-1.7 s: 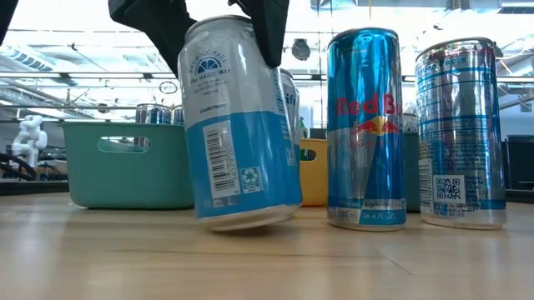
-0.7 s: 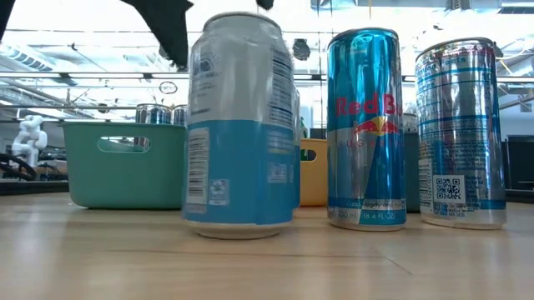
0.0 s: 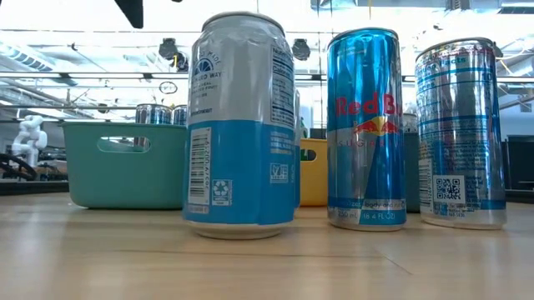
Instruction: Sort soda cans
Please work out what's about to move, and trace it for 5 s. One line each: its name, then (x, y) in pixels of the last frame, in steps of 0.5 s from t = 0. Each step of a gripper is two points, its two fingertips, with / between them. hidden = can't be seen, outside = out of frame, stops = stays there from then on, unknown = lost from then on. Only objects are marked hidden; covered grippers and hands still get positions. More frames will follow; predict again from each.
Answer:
yellow basket: (294, 172) (294, 172) (294, 172) (294, 172) (294, 172) (294, 172) (294, 172) (291, 171) (281, 170) (277, 170) (273, 169)
robot's left gripper: (137, 31)/(173, 6) (98, 53)/(126, 46) (40, 103)/(54, 87) (52, 105)/(55, 87) (65, 96)/(70, 74) (66, 95)/(78, 69) (71, 93)/(87, 65) (73, 93)/(90, 66) stops
robot's right gripper: outside outside/(498, 22) outside/(401, 34) (325, 31)/(325, 32) (286, 122)/(286, 122) (285, 170)/(285, 170) (300, 173)/(300, 173) (272, 165)/(272, 165) (290, 166)/(290, 166) (290, 164)/(290, 164) (261, 153)/(261, 153)

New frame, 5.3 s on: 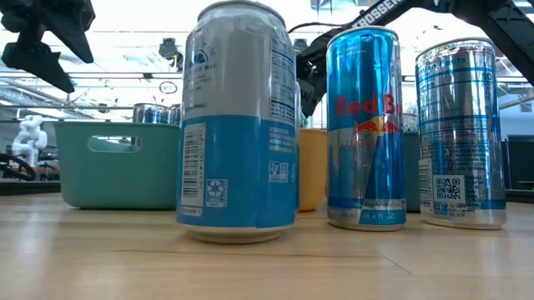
dark teal basket: (414, 171) (414, 171) (414, 171) (414, 171) (414, 171) (414, 171) (414, 171) (410, 171) (392, 172) stops
robot's left gripper: (75, 92)/(92, 64) (76, 91)/(93, 62) (77, 91)/(94, 61) (76, 91)/(93, 61) (76, 91)/(91, 61) (76, 91)/(89, 61) (70, 91)/(81, 60) (70, 91)/(81, 60) (70, 91)/(81, 60) (68, 92)/(76, 60) (69, 91)/(74, 60)
robot's right gripper: (260, 150)/(260, 150) (263, 151)/(263, 151) (323, 127)/(323, 127) (424, 131)/(424, 131) (464, 160)/(464, 160) (445, 158)/(445, 158) (434, 144)/(434, 144) (481, 165)/(481, 165) (449, 165)/(449, 165) (471, 133)/(471, 133) outside

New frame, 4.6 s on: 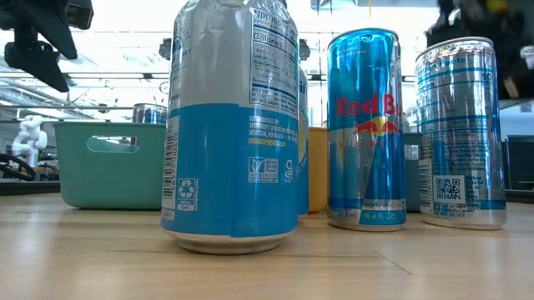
blue and silver Red Bull can: (365, 130) (365, 130) (365, 130) (365, 130) (365, 130) (365, 130) (366, 111) (369, 35) hidden (175, 27) hidden
robot's right gripper: (465, 108)/(465, 108) outside outside outside/(345, 11) (378, 7)/(356, 50) (364, 19)/(338, 64) (370, 70)/(351, 92) outside outside (187, 3)/(201, 26) (193, 85)/(208, 96)

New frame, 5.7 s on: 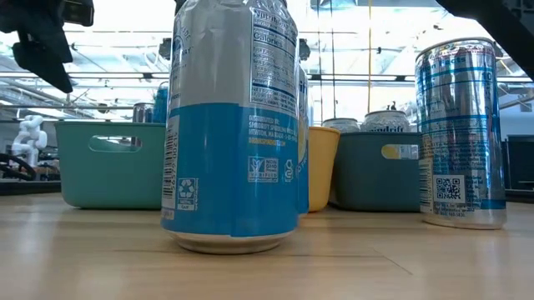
blue and silver Red Bull can: (461, 134) (461, 134) (461, 134) (461, 134) (461, 134) (461, 134) (447, 134) (365, 136) (347, 135) (333, 135) (333, 135)
dark teal basket: (392, 172) (392, 172) (392, 172) (392, 172) (392, 172) (392, 172) (392, 172) (378, 172) stops
robot's left gripper: (72, 92)/(71, 64) (72, 92)/(71, 64) (78, 90)/(80, 58) (97, 72)/(94, 44) (101, 66)/(100, 33) (99, 66)/(97, 31) (93, 65)/(88, 28) (94, 65)/(90, 26) (110, 57)/(107, 10) (199, 12)/outside outside
robot's right gripper: (189, 97)/(206, 107) (277, 18)/(290, 40) outside outside outside/(509, 93) outside/(528, 179) (506, 231)/(488, 226) (413, 200)/(403, 198) (390, 180)/(379, 185) outside/(529, 157) outside

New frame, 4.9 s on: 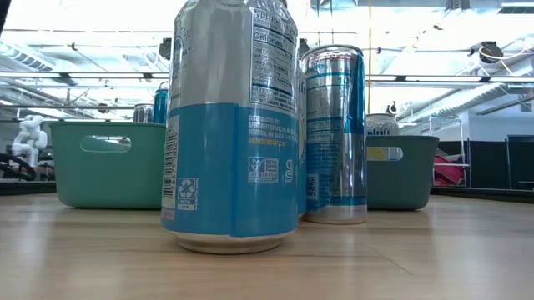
blue and silver Red Bull can: (333, 135) (333, 135) (333, 135) (333, 135) (333, 135) (333, 134) (334, 133) hidden hidden (153, 14) (126, 75)
robot's left gripper: outside (338, 50)/outside (324, 82)/(362, 38) (322, 87)/(355, 52) (323, 89)/(356, 62) (323, 97)/(356, 74) (326, 91)/(354, 70) outside outside outside (128, 47)/(132, 33)

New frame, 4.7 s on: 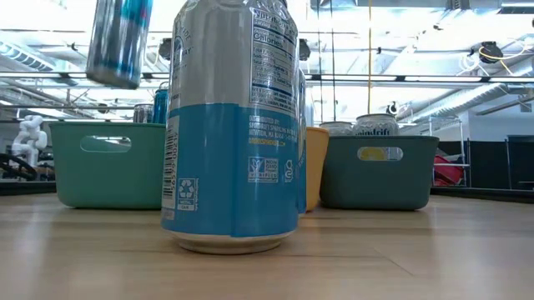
blue and silver Red Bull can: (122, 23) (129, 110) (130, 147) (128, 147) (130, 147) (130, 147) (128, 147) stops
robot's left gripper: outside (138, 78)/(143, 67) (138, 118)/(145, 113) (134, 120)/(140, 114) (134, 122)/(143, 115) (136, 121)/(147, 115) (135, 123)/(149, 115) (118, 120)/(132, 104) (72, 64)/(97, 31) outside outside
robot's right gripper: outside outside/(521, 163) (490, 142)/(486, 164) (490, 142)/(485, 164) (489, 142)/(484, 164) (488, 140)/(484, 162) (487, 138)/(484, 162) (490, 138)/(485, 162) (495, 140)/(486, 162) (508, 145)/(492, 164) (532, 150)/(511, 170)

